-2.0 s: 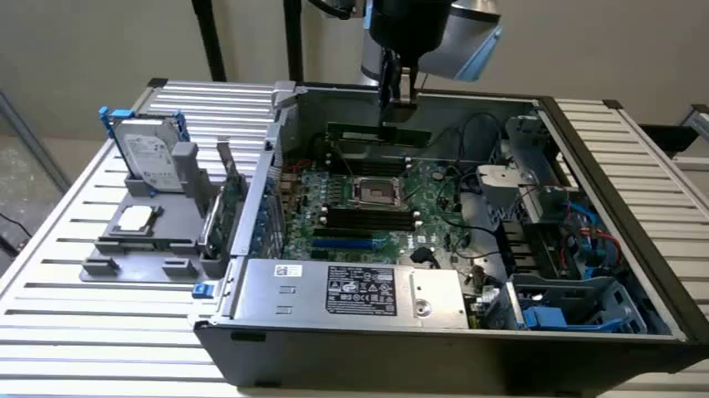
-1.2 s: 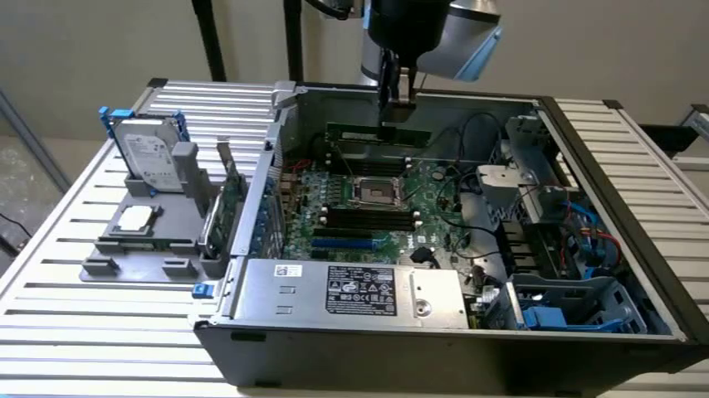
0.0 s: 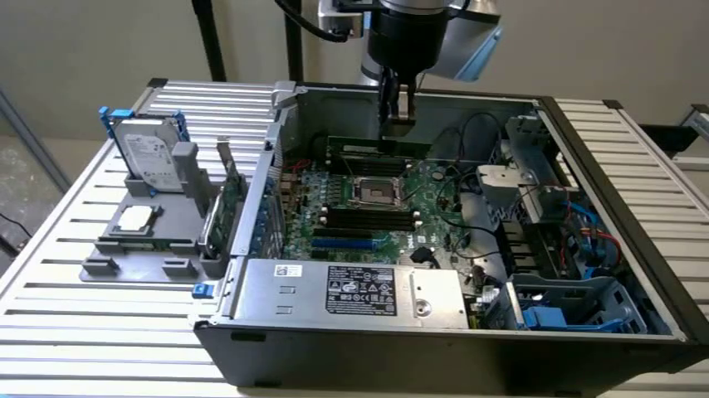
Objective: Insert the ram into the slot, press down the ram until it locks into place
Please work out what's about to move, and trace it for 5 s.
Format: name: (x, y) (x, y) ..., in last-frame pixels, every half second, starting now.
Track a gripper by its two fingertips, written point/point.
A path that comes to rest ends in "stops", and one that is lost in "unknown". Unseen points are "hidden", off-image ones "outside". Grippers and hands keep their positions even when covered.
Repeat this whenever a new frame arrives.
green RAM stick: (380, 148) (380, 160) (380, 168) (380, 172) (379, 173) (378, 177) (377, 182) (377, 186) (376, 191) (375, 196) (375, 201)
gripper: (385, 145)/(386, 147) (386, 157)/(386, 159) (386, 166)/(387, 167) (385, 170)/(386, 172) (384, 171)/(385, 172) (384, 175)/(384, 177) (383, 180)/(383, 182) (382, 185)/(383, 186) (382, 189)/(382, 191) (382, 194)/(382, 196) (380, 198)/(381, 200)

